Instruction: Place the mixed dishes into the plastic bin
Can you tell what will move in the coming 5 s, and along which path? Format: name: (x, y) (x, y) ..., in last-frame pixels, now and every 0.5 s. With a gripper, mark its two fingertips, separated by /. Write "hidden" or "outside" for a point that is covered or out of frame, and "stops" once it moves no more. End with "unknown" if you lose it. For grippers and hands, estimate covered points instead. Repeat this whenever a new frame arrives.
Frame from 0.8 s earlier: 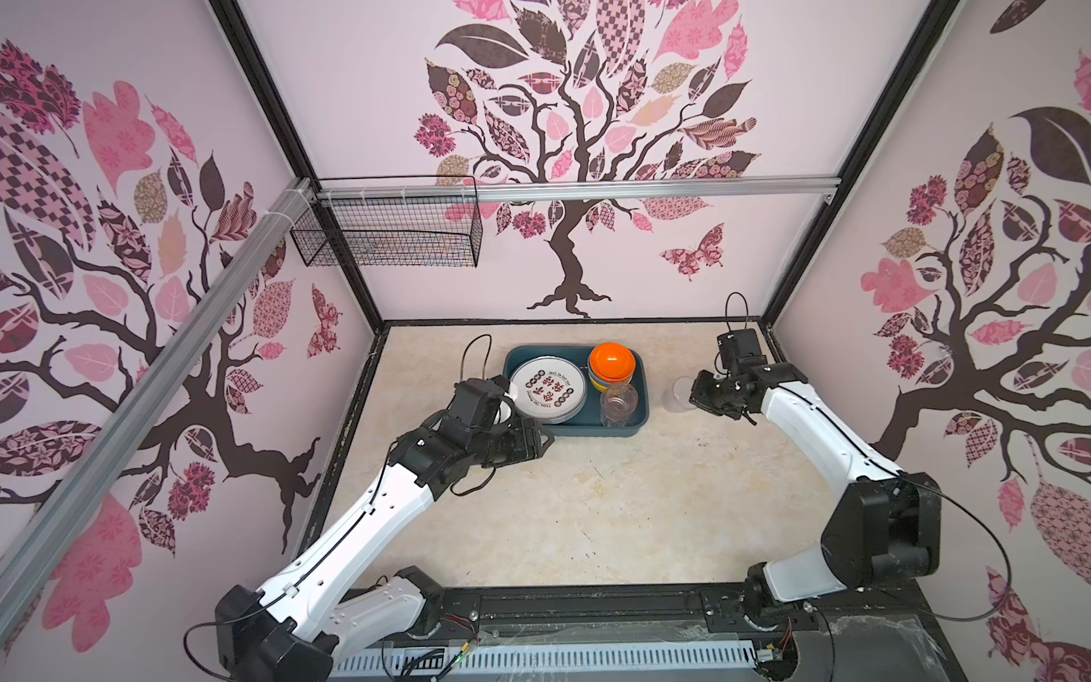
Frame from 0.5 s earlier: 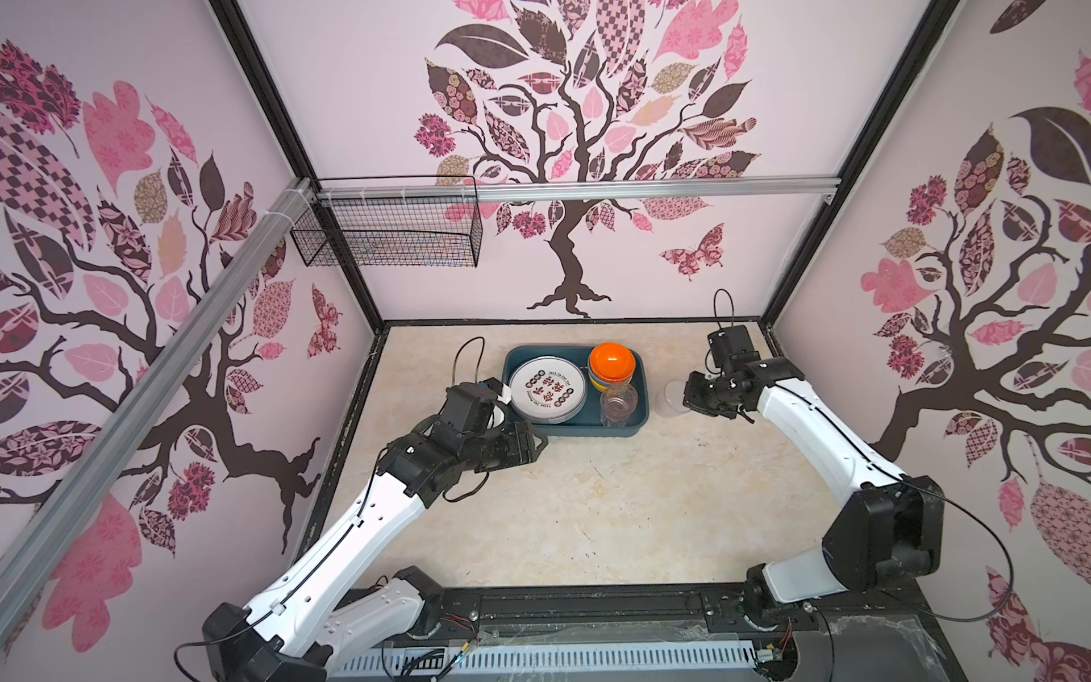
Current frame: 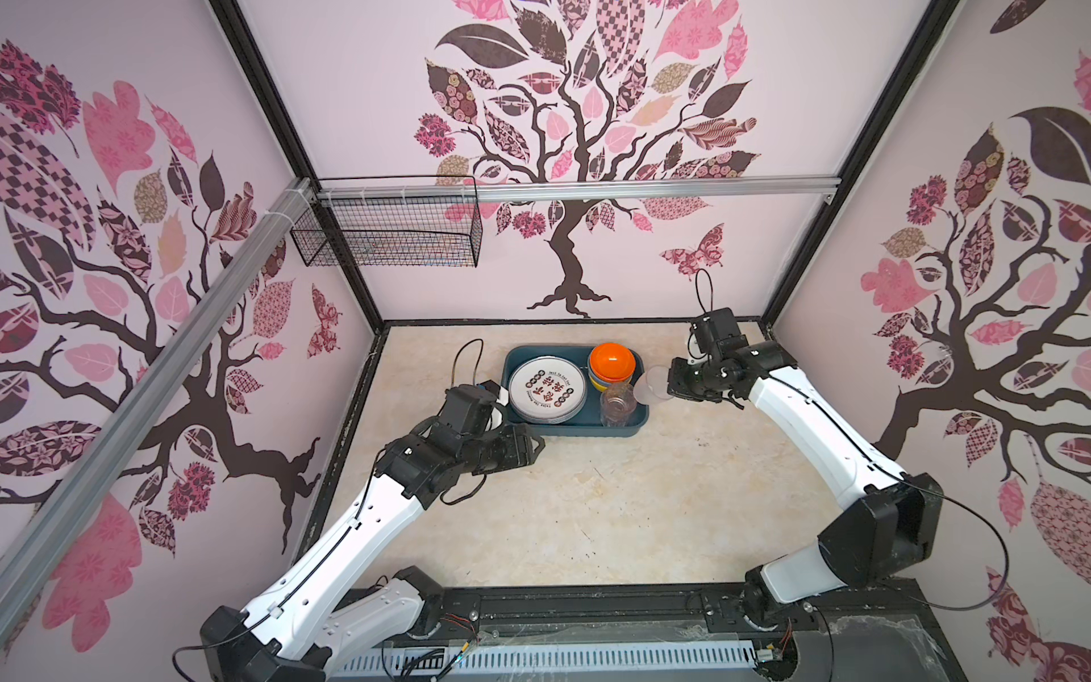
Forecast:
clear plastic cup: (653, 385) (636, 385) (629, 385) (626, 389) (623, 393) stops
robot's left gripper: (517, 450)/(543, 444) (516, 450)/(543, 444) (517, 451)/(543, 444) (517, 450)/(543, 444) (516, 452)/(543, 445) (514, 451)/(542, 444) (503, 447)/(539, 439) (461, 409)/(507, 400) (383, 419)/(427, 399) (392, 426)/(431, 410) (405, 413)/(445, 402)
robot's right gripper: (669, 387)/(672, 388) (654, 386)/(656, 386) (647, 385)/(650, 386) (642, 391)/(645, 391) (634, 392)/(641, 392) (634, 387)/(646, 388) (634, 380)/(663, 384) (667, 382)/(709, 391) (721, 405)/(767, 421) (718, 411)/(761, 427) (709, 406)/(751, 416)

